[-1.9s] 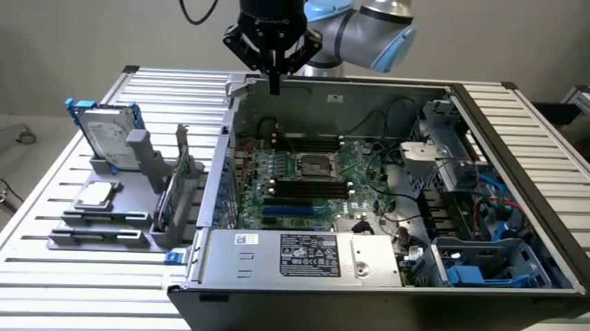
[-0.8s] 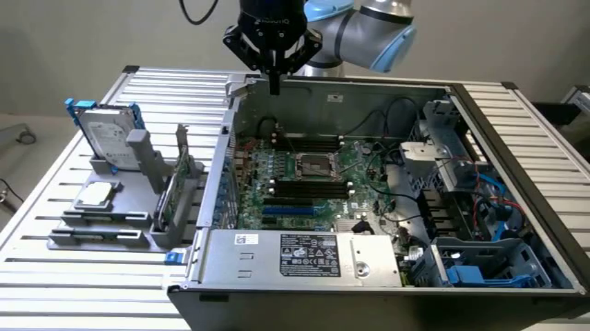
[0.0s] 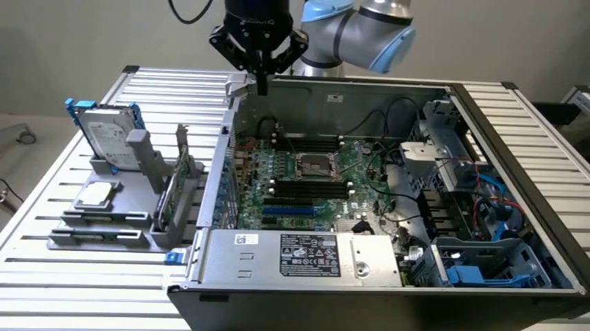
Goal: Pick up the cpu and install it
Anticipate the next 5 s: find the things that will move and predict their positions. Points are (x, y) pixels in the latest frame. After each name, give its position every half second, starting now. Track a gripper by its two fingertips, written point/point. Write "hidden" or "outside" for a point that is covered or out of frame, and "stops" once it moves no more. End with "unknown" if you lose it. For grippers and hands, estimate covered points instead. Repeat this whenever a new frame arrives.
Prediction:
gripper: (262, 93)/(261, 93) (247, 95)/(246, 95) (232, 97)/(231, 97) (217, 99)/(216, 99) (202, 101)/(201, 101) (187, 103)/(186, 103) (172, 105)/(171, 105) (157, 106)/(157, 106) (143, 108)/(142, 108) (128, 110)/(128, 110) (114, 111)/(113, 111)

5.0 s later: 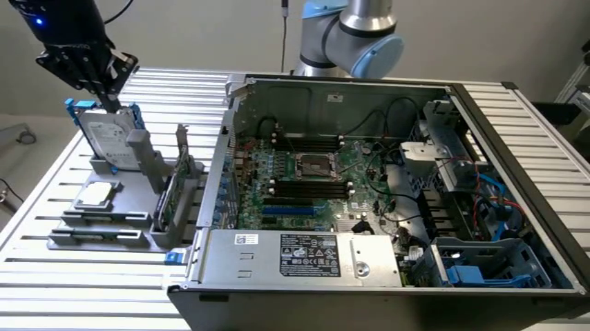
gripper: (114, 111)/(113, 111) (99, 113)/(99, 113) (85, 115)/(84, 115) (73, 117)/(73, 117) (71, 119)/(70, 119) (71, 119)/(70, 119) (71, 119)/(70, 119) (72, 119)/(69, 119) (79, 120)/(61, 118) (84, 120)/(53, 117) (87, 123)/(48, 119)

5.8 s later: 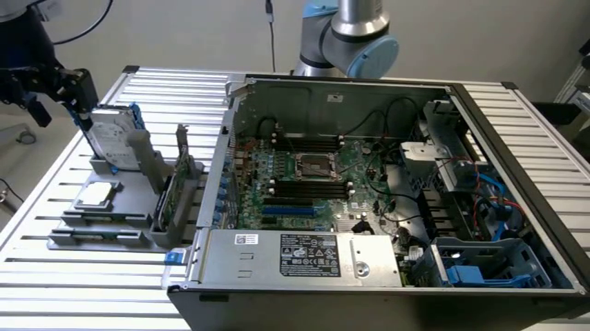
gripper: (88, 130)/(49, 126) (89, 135)/(51, 131) (91, 140)/(53, 137) (92, 145)/(55, 142) (93, 151)/(56, 149) (93, 160)/(55, 158) (95, 167)/(57, 165) (100, 171)/(63, 170) (103, 175)/(66, 173) (105, 178)/(69, 177) (107, 182)/(71, 180)

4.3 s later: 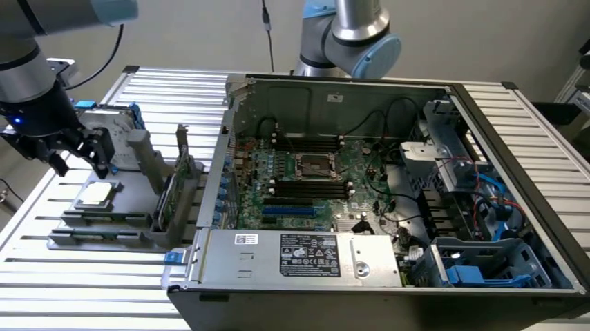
gripper: (104, 177)/(67, 175) (106, 181)/(70, 179) (108, 184)/(72, 182) (110, 187)/(74, 185) (111, 190)/(76, 188) (112, 192)/(78, 190) stops

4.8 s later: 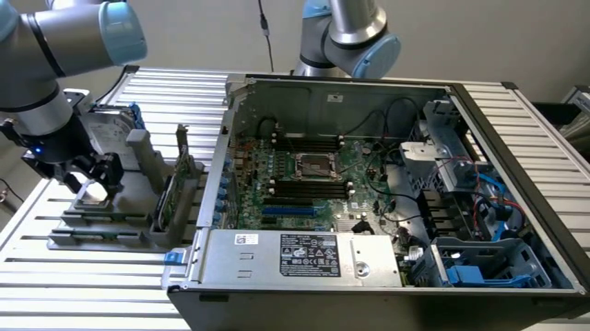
silver square CPU: (95, 194) (95, 194) (95, 194) (95, 194) (95, 194) (95, 194) (94, 193) (93, 191) (87, 183) (80, 174) (74, 166)
gripper: (113, 194)/(80, 192) (114, 195)/(80, 193) (114, 196)/(80, 193) (114, 196)/(80, 193) (112, 196)/(83, 194) (111, 197)/(85, 195) (110, 196)/(85, 194) (108, 193)/(84, 191) (104, 186)/(79, 184) (99, 178)/(73, 176) (93, 169)/(66, 167)

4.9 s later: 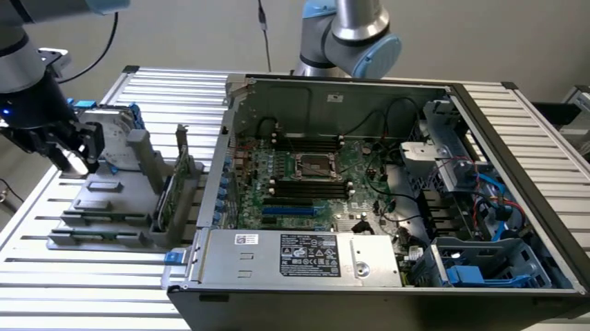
silver square CPU: (76, 167) (69, 158) (62, 149) (55, 138) (49, 126) (55, 117) (63, 112) (74, 109) (86, 102) (99, 97) (113, 94)
gripper: (94, 171)/(67, 169) (89, 162)/(61, 160) (83, 152)/(54, 150) (76, 142)/(46, 140) (73, 131)/(41, 128) (78, 120)/(46, 117) (86, 116)/(54, 113) (97, 114)/(65, 111) (108, 107)/(75, 104) (121, 101)/(88, 98) (135, 97)/(101, 94)

